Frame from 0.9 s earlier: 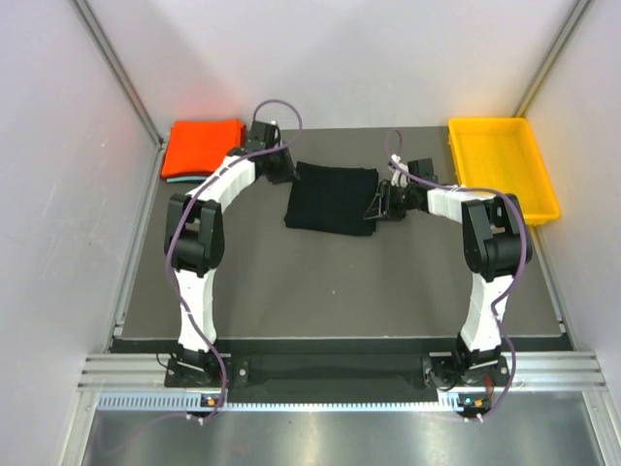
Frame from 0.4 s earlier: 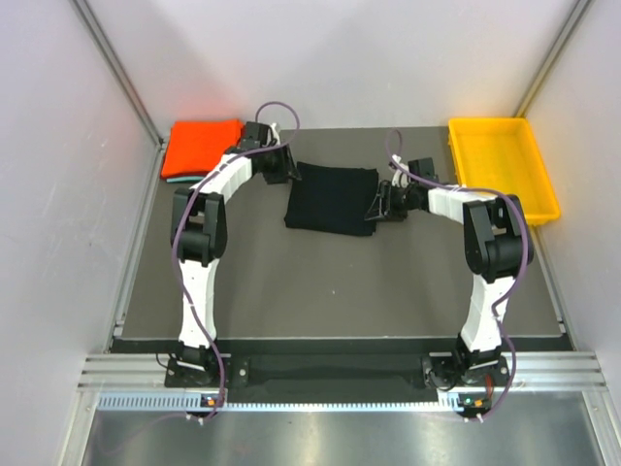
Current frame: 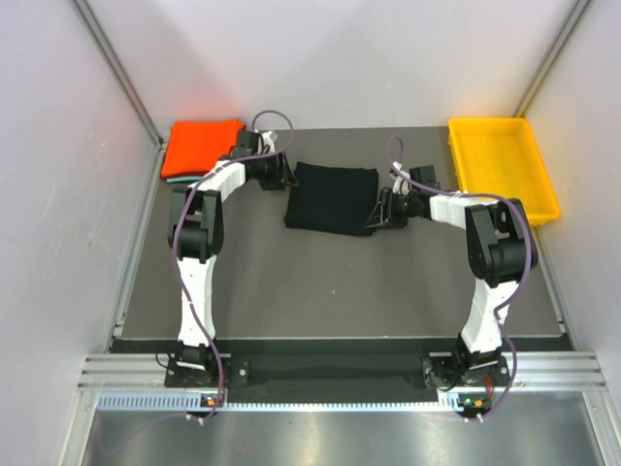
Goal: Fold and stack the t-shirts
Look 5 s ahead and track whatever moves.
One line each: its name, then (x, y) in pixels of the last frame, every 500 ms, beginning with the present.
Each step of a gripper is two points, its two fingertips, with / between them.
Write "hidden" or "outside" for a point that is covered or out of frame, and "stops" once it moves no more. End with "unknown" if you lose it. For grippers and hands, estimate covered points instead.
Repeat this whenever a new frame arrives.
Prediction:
black folded t-shirt: (332, 199) (333, 199) (333, 199) (333, 200) (329, 200) (303, 192) (243, 153) (236, 150) (226, 145) (217, 141) (212, 139)
robot's left gripper: (285, 187)/(297, 184) (290, 184)/(301, 181) (296, 181)/(304, 178) (304, 181)/(304, 181) (298, 182)/(298, 182) (272, 162)/(272, 162) (235, 118)/(235, 118) (223, 114)/(223, 114) (203, 110)/(203, 110) (192, 106)/(192, 106) (180, 109)/(180, 109)
robot's right gripper: (366, 225)/(373, 227) (365, 224)/(376, 227) (369, 211)/(381, 213) (371, 215)/(384, 217) (373, 216)/(386, 218) stops

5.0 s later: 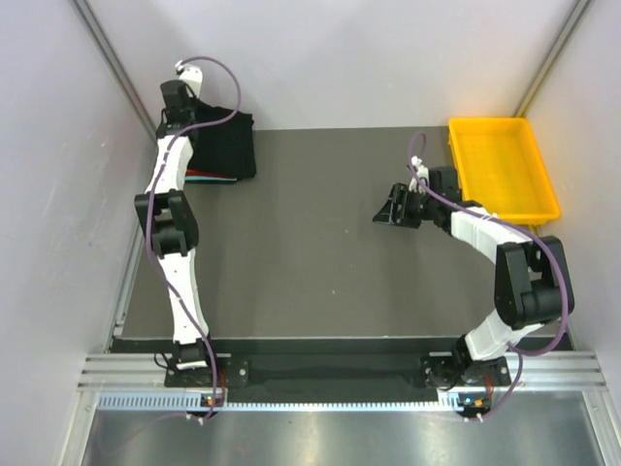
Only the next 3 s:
robot's left gripper: (179, 110)/(179, 110) (171, 116)/(171, 116) (163, 110)/(166, 110) (165, 114)/(182, 110) (281, 170)/(306, 173) (265, 203)/(293, 212) (257, 204)/(287, 213)
robot's right gripper: (374, 219)/(387, 221) (374, 221)/(387, 223) (375, 220)/(388, 223) (376, 219)/(389, 222) (393, 209)/(410, 210) (406, 220)/(435, 221) (407, 217)/(434, 219)

